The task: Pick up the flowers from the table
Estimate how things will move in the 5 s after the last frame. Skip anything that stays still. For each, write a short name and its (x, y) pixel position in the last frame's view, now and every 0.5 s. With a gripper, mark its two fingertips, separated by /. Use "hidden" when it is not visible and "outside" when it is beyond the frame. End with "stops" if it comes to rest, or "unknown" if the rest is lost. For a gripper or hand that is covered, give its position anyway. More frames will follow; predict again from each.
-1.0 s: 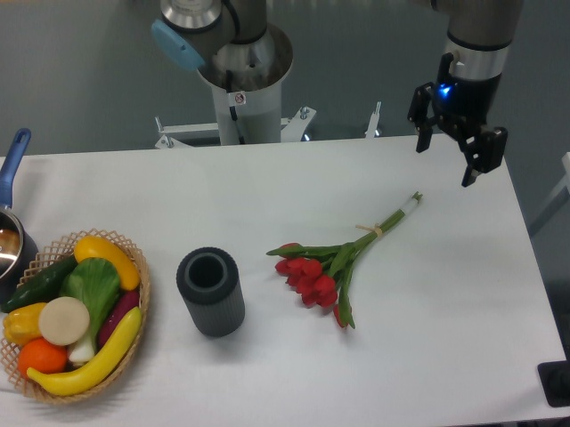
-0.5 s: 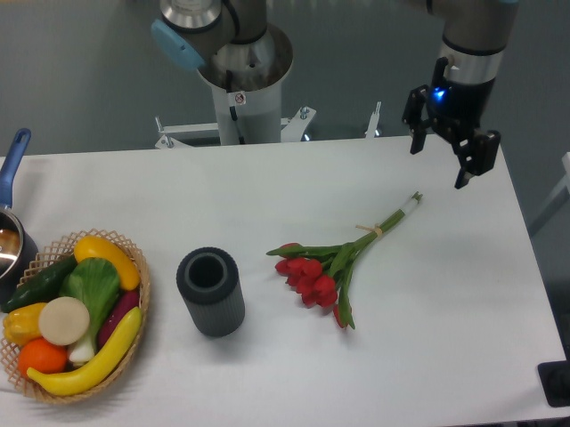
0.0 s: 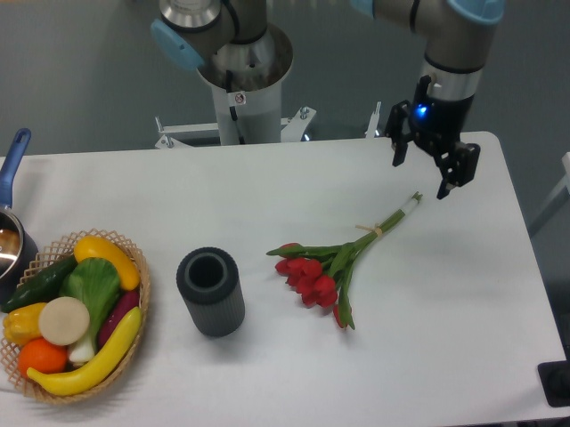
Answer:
red tulip bouquet: (337, 262) (337, 262) (337, 262) (337, 262) (337, 262) (337, 262) (338, 262) (348, 266) (340, 252) (329, 231) (319, 205)
gripper: (441, 195)/(399, 167) (420, 219)/(382, 188) (398, 249)/(363, 218) (385, 257)/(351, 227) (377, 257)/(344, 227) (364, 264)/(336, 236) (358, 259)/(345, 247) (368, 261)/(360, 253) (377, 258)/(366, 251) (346, 232)/(332, 225) (338, 223)/(324, 215)

